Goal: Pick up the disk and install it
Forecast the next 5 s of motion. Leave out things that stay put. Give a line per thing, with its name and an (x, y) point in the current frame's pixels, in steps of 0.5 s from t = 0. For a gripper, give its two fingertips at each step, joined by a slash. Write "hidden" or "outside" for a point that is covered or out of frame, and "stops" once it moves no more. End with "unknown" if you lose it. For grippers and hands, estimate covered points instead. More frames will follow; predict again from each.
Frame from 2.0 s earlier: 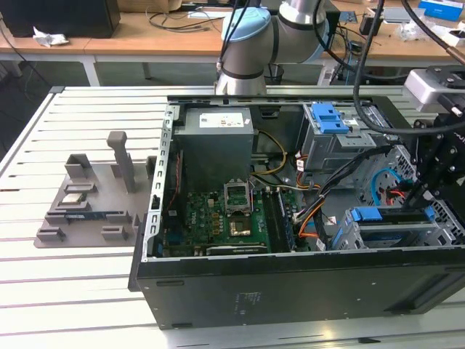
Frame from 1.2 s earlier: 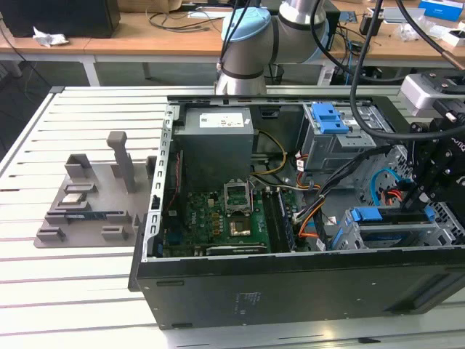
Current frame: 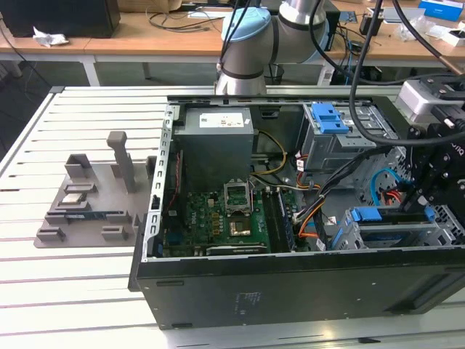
black robot gripper: (404, 213)/(400, 208) (404, 214)/(400, 208) (408, 208)/(404, 202) (412, 201)/(408, 193) (421, 188)/(416, 182) (421, 187)/(416, 181) (421, 187)/(414, 178) (419, 187)/(409, 174) (412, 191)/(403, 180) (407, 193)/(401, 185) (406, 193)/(401, 187)

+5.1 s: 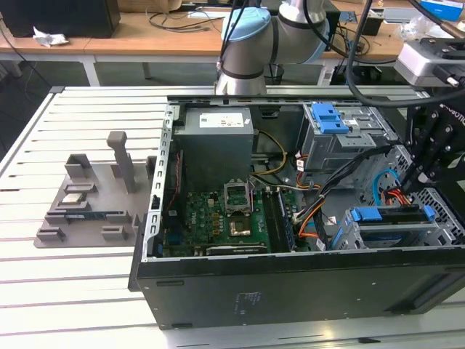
black robot gripper: (405, 193)/(401, 188) (402, 199)/(398, 193) (399, 204)/(395, 199) (396, 209)/(392, 203) (395, 210)/(391, 204) (394, 211)/(390, 205) (393, 212)/(389, 206) (395, 214)/(389, 202) (404, 201)/(396, 190) (413, 188)/(407, 178) (418, 185)/(411, 175)

